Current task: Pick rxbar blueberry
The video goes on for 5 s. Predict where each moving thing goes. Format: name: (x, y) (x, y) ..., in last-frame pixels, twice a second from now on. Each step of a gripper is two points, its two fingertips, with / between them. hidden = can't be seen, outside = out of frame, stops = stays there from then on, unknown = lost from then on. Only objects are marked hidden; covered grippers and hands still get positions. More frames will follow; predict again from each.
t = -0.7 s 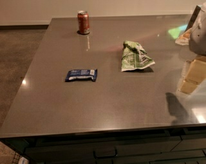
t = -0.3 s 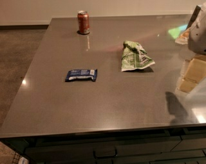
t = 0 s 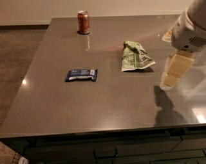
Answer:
blue rxbar blueberry bar: (81, 75) (81, 75) (81, 75) (81, 75) (81, 75) (81, 75) (81, 75) (81, 74) (83, 72) (84, 67) (81, 60)
robot gripper: (164, 88)/(163, 39) (140, 82)/(141, 40) (119, 79)/(122, 45) (104, 80)/(107, 52) (93, 83)/(96, 58) (89, 85)/(92, 62) (88, 82)/(90, 65) (89, 78)/(90, 68) (90, 75)/(91, 67) (92, 72)/(92, 63) (90, 65)/(91, 56)

